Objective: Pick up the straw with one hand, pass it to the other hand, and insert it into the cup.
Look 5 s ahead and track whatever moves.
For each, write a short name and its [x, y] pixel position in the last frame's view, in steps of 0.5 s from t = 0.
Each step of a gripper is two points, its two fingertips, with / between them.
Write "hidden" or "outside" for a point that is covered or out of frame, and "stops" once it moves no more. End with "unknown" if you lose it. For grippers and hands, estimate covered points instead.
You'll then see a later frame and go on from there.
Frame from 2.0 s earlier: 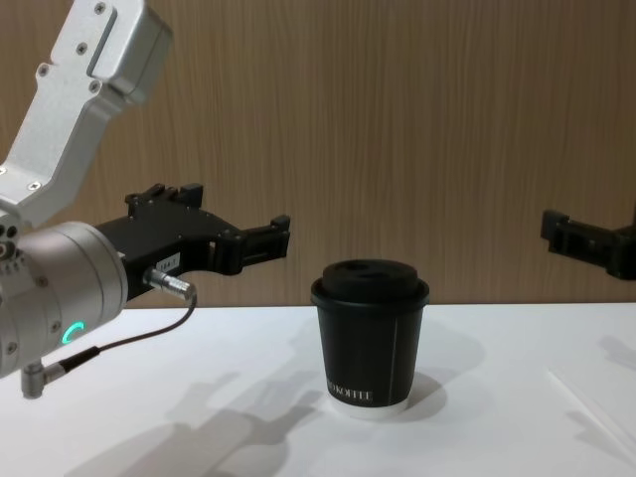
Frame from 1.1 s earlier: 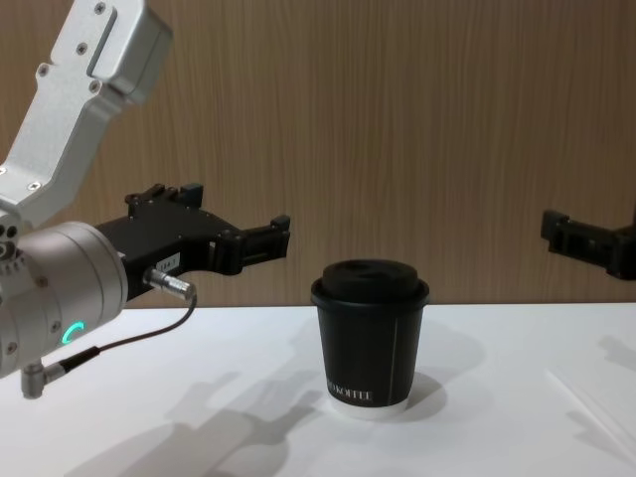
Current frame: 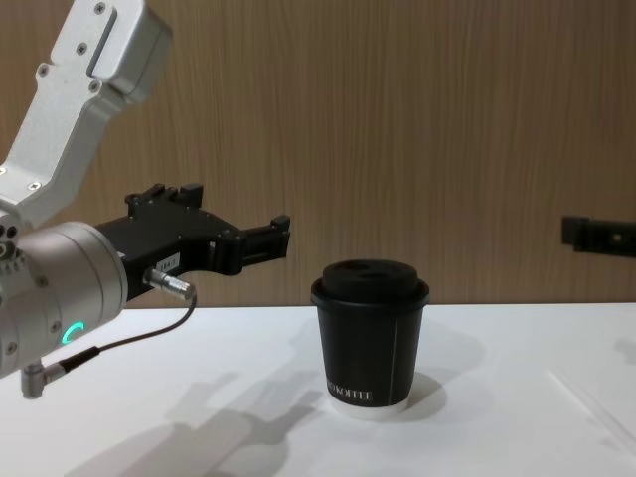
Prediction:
white straw: [608, 424] [608, 424] [608, 424] [608, 424] [608, 424] [608, 424] [608, 424] [609, 423] [608, 421] [616, 404] [619, 323]
right gripper: [567, 231]/[634, 219] [590, 280]/[634, 266] [613, 352]/[634, 336] [618, 402]/[634, 386] [612, 438]/[634, 422] [612, 449]/[634, 433] [621, 456]/[634, 443] outside outside outside outside

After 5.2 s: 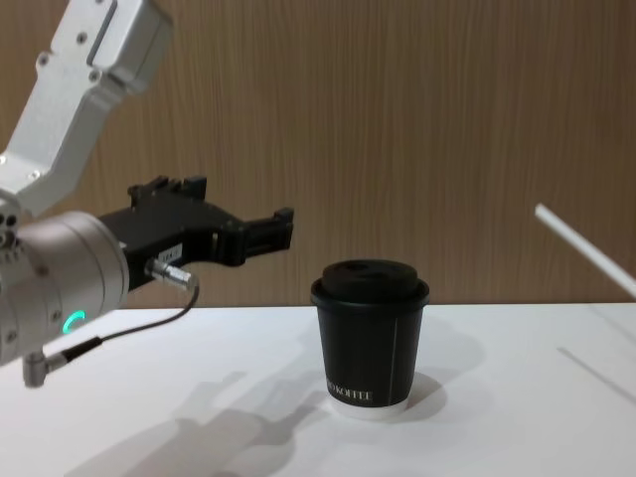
white straw: [618, 276] [573, 179] [529, 82] [498, 72] [479, 72] [473, 64] [470, 60] [461, 70] [450, 82] [441, 92] [440, 87]
left gripper: [287, 224]/[200, 188] [308, 179]/[221, 143] [329, 135]/[241, 97] [350, 100]/[259, 72] [367, 53]/[288, 51] [372, 8]/[287, 21] [380, 0]/[302, 37] [389, 0]/[316, 37] [398, 0]/[329, 32] [407, 0]/[341, 27] [417, 0]/[349, 25]
right gripper: outside outside [559, 121]/[566, 121] [517, 96]/[524, 97] [492, 87]/[499, 88] [483, 78]/[490, 79] [479, 72]/[486, 74] [471, 82]/[478, 84] [460, 95]/[467, 96] [452, 104]/[459, 105] [449, 97]/[456, 99]

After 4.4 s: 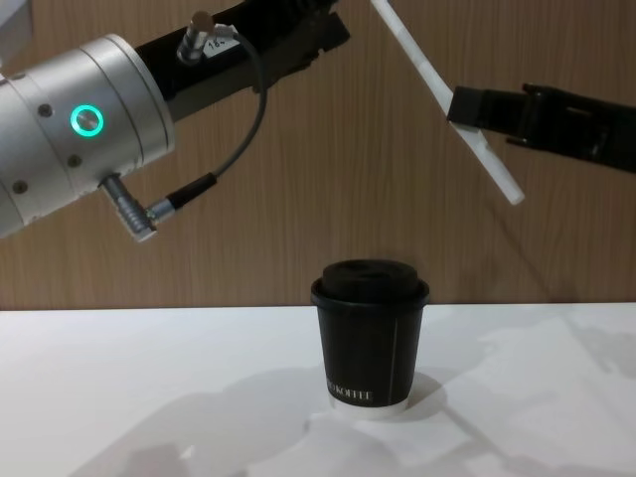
white straw: [441, 92] [440, 88] [439, 83] [439, 81] [440, 81] [450, 82] [455, 86] [452, 85] [383, 81] [314, 76] [304, 78]
left gripper: [405, 0]/[340, 28] [415, 0]/[348, 26] [425, 0]/[355, 23] [422, 0]/[364, 16] [401, 0]/[374, 3] [380, 0]/[375, 0] [378, 0]/[373, 0] [378, 0]/[373, 0] [329, 0]/[323, 0] [281, 0]/[274, 0] [287, 0]/[281, 0]
right gripper: [452, 105]/[459, 106] [450, 98]/[457, 100] [448, 92]/[455, 93] [447, 88]/[454, 90] [449, 90]/[456, 92] [461, 91]/[468, 93] [465, 95]/[473, 96] [438, 81]/[512, 95] [422, 80]/[498, 94] [405, 79]/[485, 94] [403, 97]/[484, 107]

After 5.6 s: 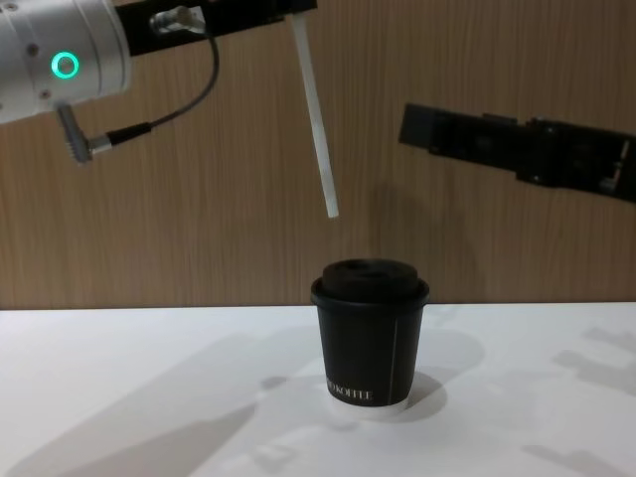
white straw: [309, 81] [326, 94] [336, 104] [342, 113] [348, 122] [351, 131] [351, 143] [355, 193] [361, 256] [358, 262] [356, 265]
left gripper: [311, 0]/[305, 0] [333, 18]/[327, 18] [345, 32]/[339, 33] [351, 45]/[345, 46] [357, 58]/[351, 59] [361, 69]/[354, 70] [363, 80]/[356, 81] [368, 96]/[350, 96] [380, 98]/[337, 98] [387, 80]/[326, 81] [381, 71]/[306, 72]
right gripper: [404, 124]/[487, 128] [398, 148]/[478, 149] [396, 163]/[474, 163] [397, 172]/[474, 172] [397, 182]/[474, 180] stops

